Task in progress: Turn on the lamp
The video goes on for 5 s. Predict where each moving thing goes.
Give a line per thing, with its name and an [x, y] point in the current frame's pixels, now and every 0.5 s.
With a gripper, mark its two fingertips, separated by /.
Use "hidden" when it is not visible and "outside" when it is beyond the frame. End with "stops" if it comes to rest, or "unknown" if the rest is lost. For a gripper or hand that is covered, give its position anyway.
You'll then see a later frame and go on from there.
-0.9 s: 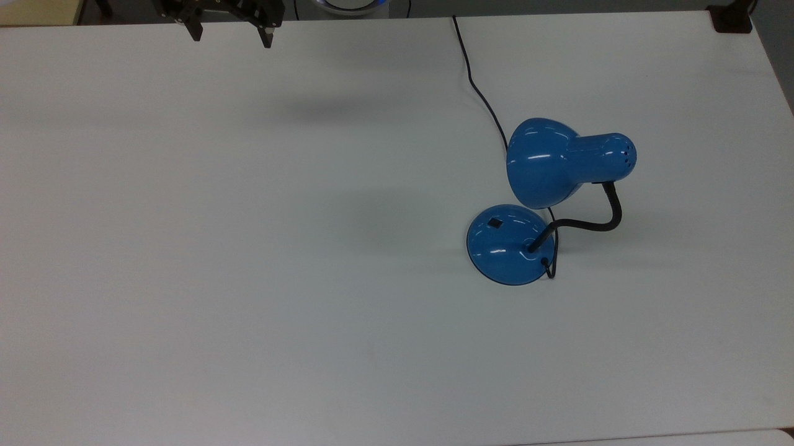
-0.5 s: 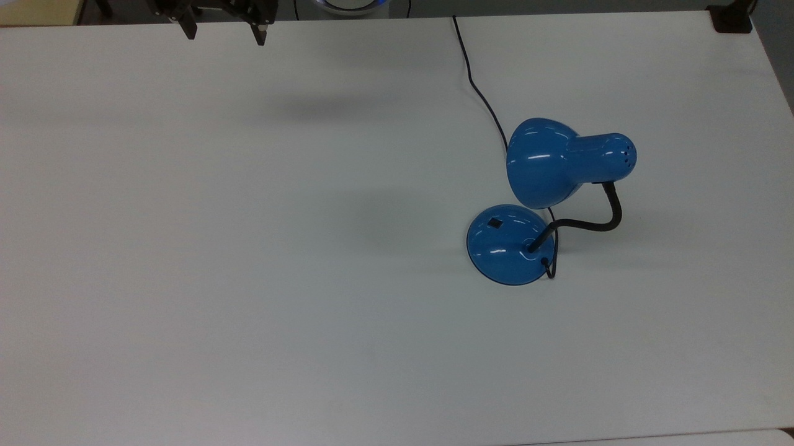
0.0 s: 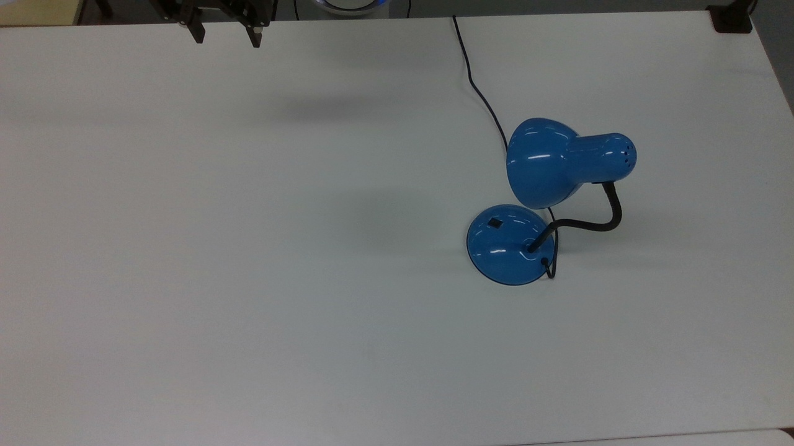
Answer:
gripper: [207, 38]/[258, 43] [256, 48]/[262, 47] [346, 110]/[346, 110] [431, 169]/[431, 169] [461, 198]/[462, 198] [477, 209]/[477, 208] [491, 222]/[491, 221] [496, 224]/[497, 224] [499, 224]/[499, 224] stops

